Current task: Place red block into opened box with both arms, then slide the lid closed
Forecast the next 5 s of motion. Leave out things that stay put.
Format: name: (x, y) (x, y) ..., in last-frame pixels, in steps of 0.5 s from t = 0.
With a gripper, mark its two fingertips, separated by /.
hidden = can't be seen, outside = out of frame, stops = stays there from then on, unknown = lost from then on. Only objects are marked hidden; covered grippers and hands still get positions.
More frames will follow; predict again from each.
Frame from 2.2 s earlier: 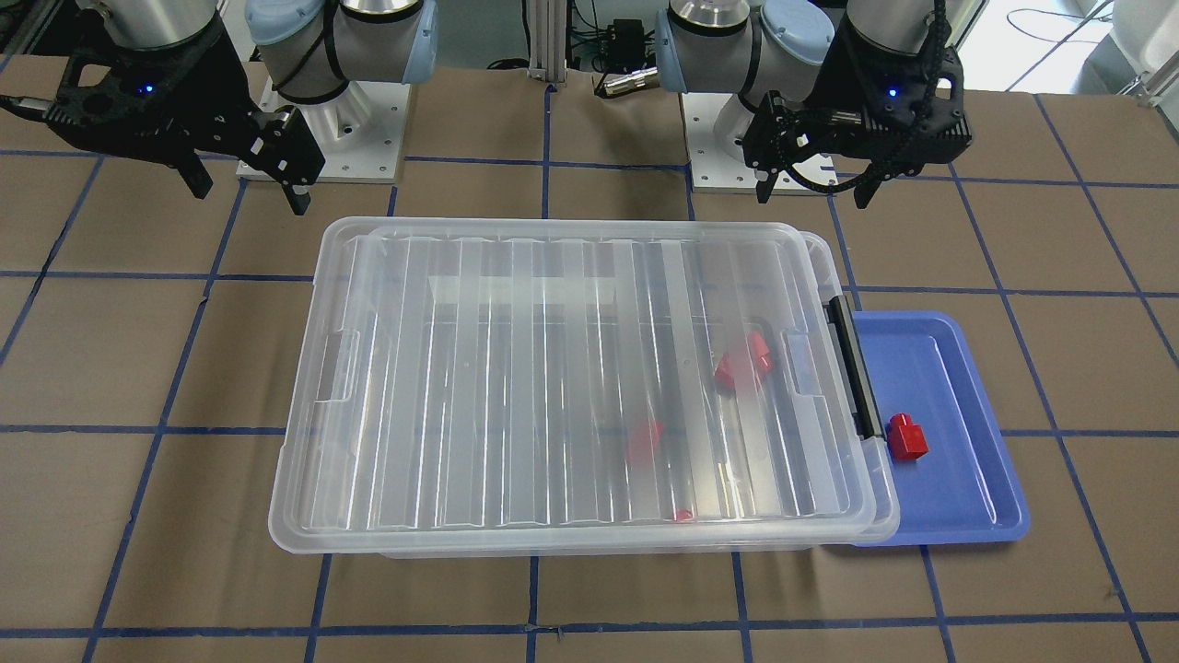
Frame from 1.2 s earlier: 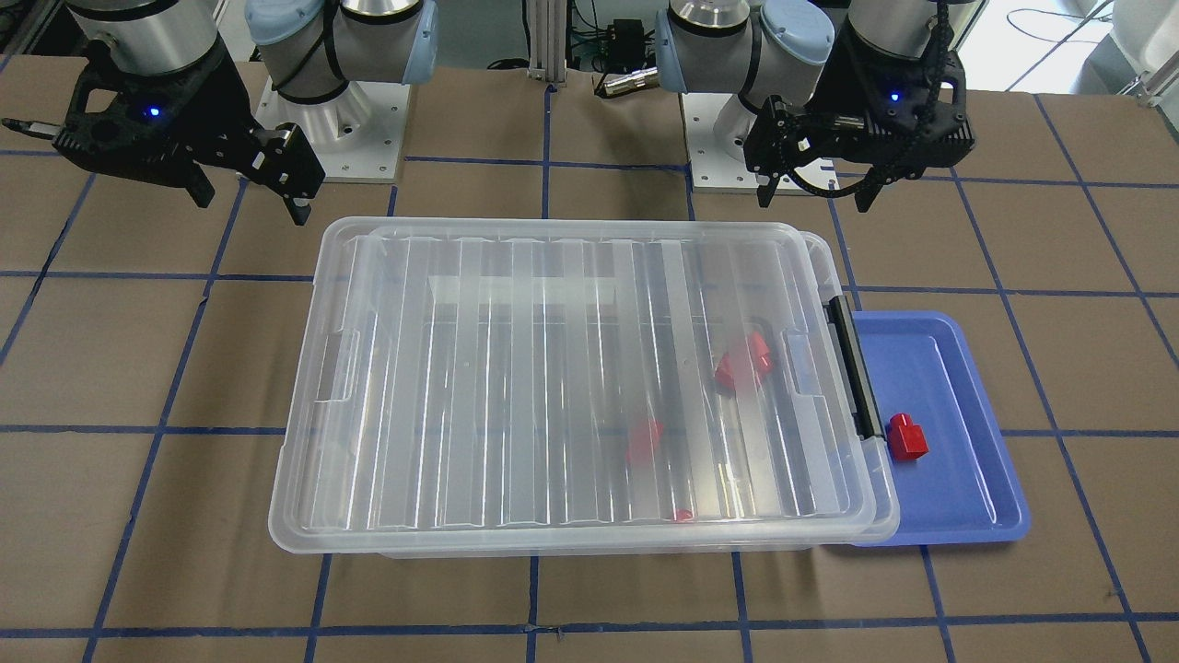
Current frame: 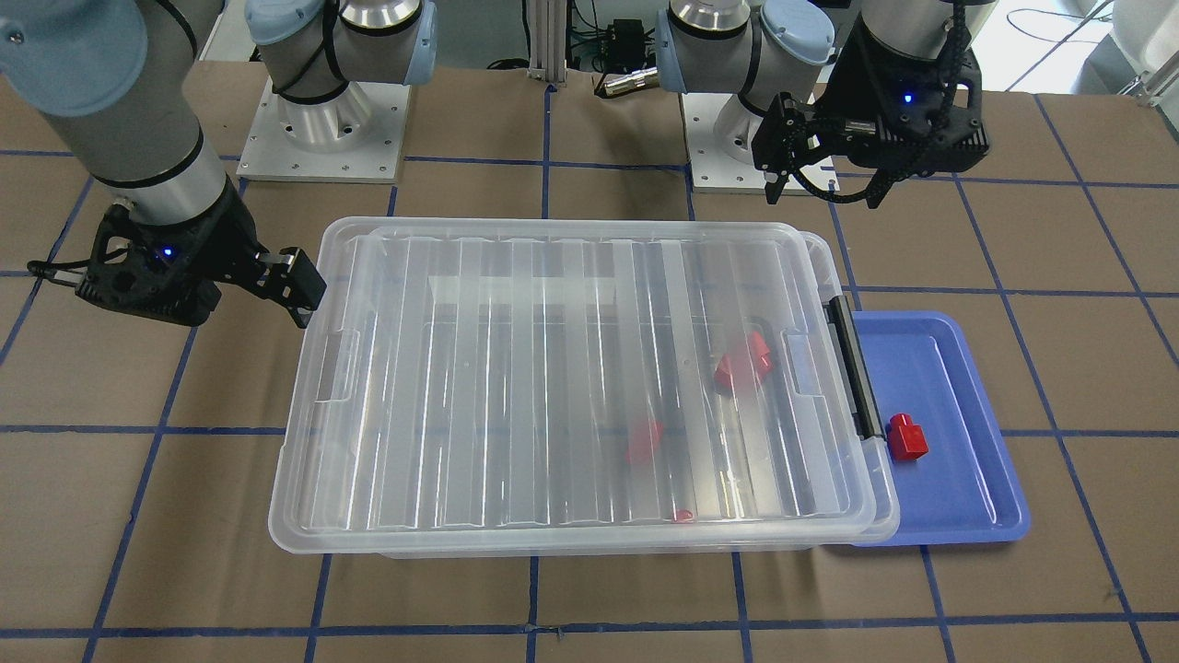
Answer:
clear plastic lid: (571, 381) (571, 381) (562, 382) (553, 382) (543, 383) (519, 382) (493, 382) (466, 381) (432, 379) (404, 378) (397, 378)
red block: (906, 436) (906, 436) (906, 436) (906, 436) (906, 436) (906, 436) (906, 436) (907, 437) (914, 439) (912, 436) (871, 411)
robot's left gripper: (861, 204)/(771, 200) (864, 207)/(773, 203) (866, 231)/(778, 229) (919, 256)/(839, 259) (987, 329)/(913, 321) (977, 391)/(910, 382) (957, 430)/(894, 421) (946, 443)/(885, 436) (932, 443)/(891, 439) (944, 446)/(920, 444) (976, 424)/(947, 421)
robot's right gripper: (307, 345)/(225, 329) (316, 369)/(237, 354) (318, 381)/(240, 365) (298, 386)/(222, 369) (266, 388)/(188, 371) (235, 390)/(157, 372) (227, 388)/(147, 373) (189, 384)/(107, 372) (161, 380)/(78, 371) (139, 377)/(54, 371) (133, 375)/(47, 370)

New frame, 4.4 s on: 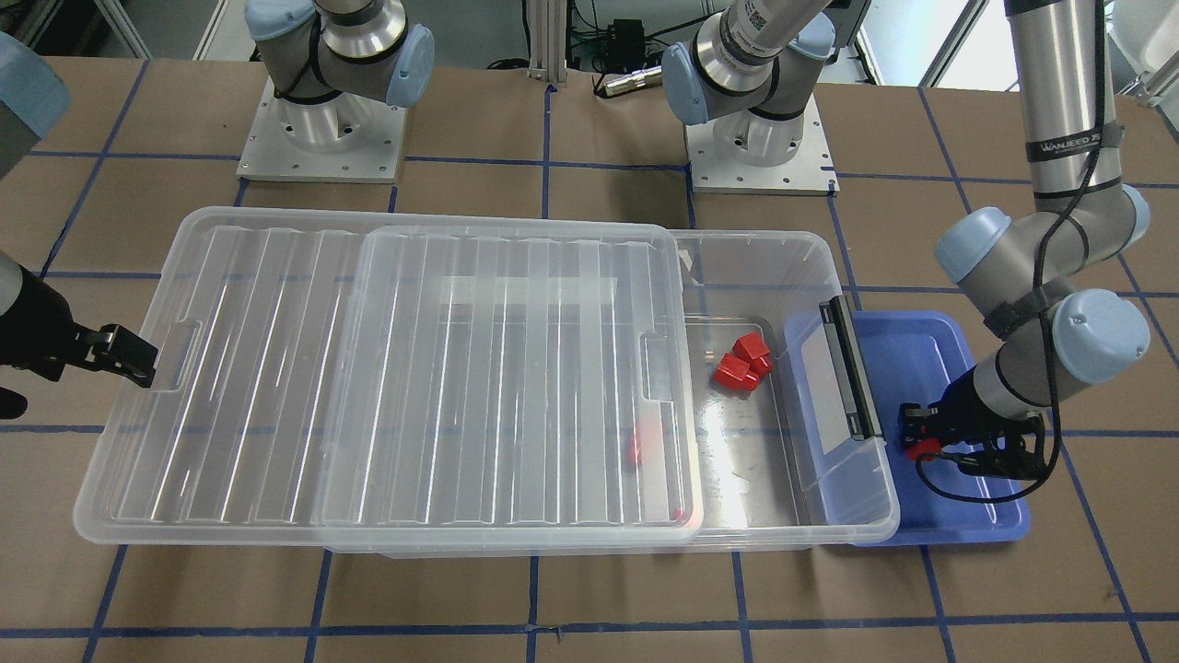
red block: (919, 440) (878, 416) (837, 391) (801, 388) (768, 404) (743, 418) (735, 425) stops
robot's left gripper: (935, 444)/(911, 442) (978, 432)/(950, 429) (894, 390)/(863, 389) (796, 393)/(767, 393) (770, 412)/(743, 412) (751, 419)/(726, 419) (771, 415)/(715, 415) (781, 403)/(715, 404) (800, 378)/(737, 379) (853, 292)/(765, 293) (871, 252)/(775, 245)
robot's right gripper: (143, 377)/(58, 371) (134, 375)/(48, 370) (131, 374)/(44, 369) (127, 373)/(40, 368) (115, 359)/(25, 353) (94, 304)/outside (91, 288)/outside (90, 287)/outside (93, 287)/outside (98, 290)/outside (97, 309)/(5, 300)

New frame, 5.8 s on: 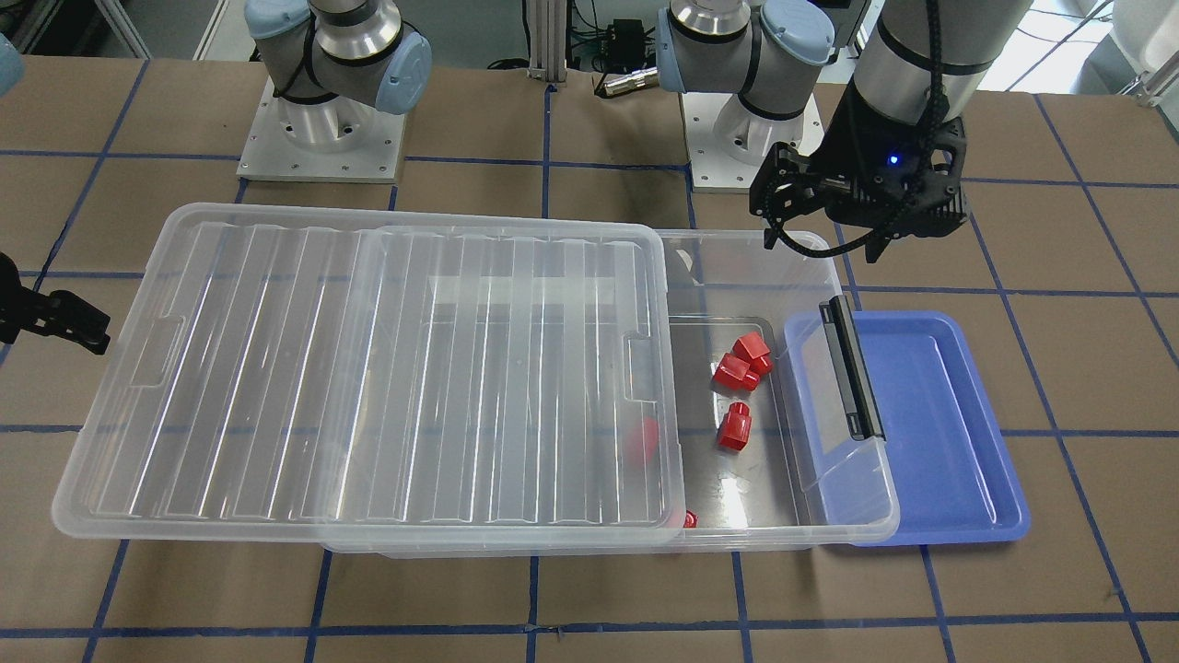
clear plastic lid: (389, 378) (389, 378) (391, 378) (420, 379) (462, 380) (522, 381) (559, 381) (571, 380) stops
robot's right gripper: (100, 345)/(16, 335) (105, 347)/(23, 336) (114, 350)/(32, 341) (139, 354)/(57, 346) (197, 361)/(115, 352) (253, 363)/(172, 352) (287, 364)/(206, 354) (294, 363)/(213, 354) (301, 363)/(220, 354) (275, 357)/(188, 347) (276, 255)/(184, 245)

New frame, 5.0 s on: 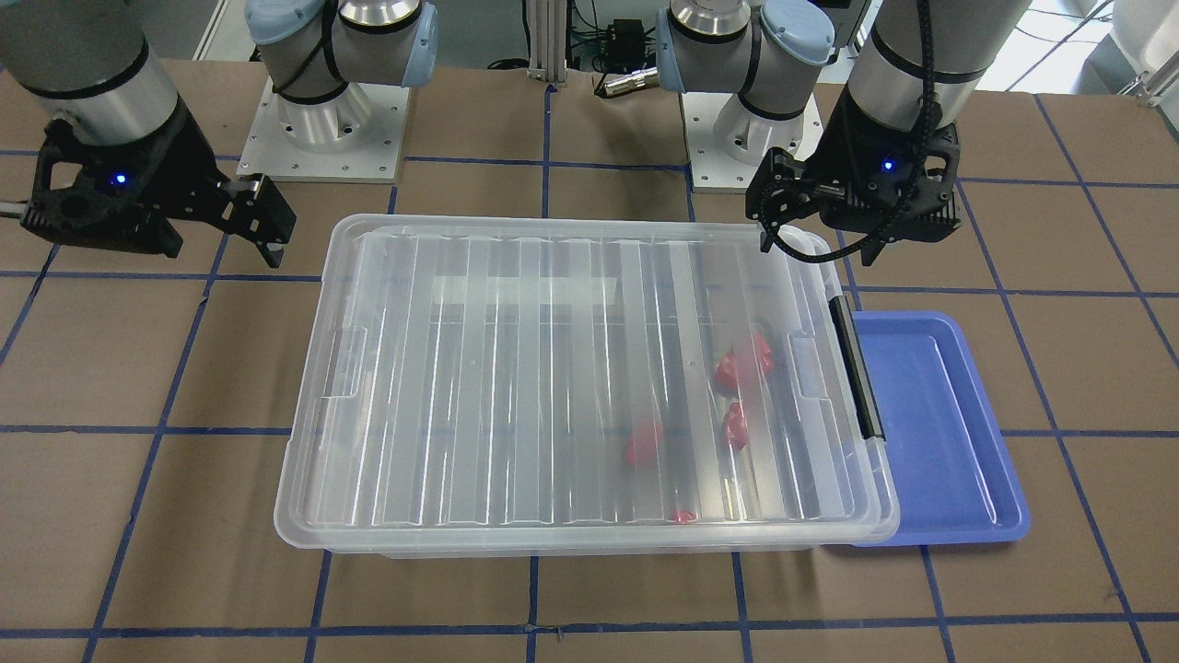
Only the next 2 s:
robot's right gripper: (274, 263)/(181, 253) (303, 214)/(211, 208) stops

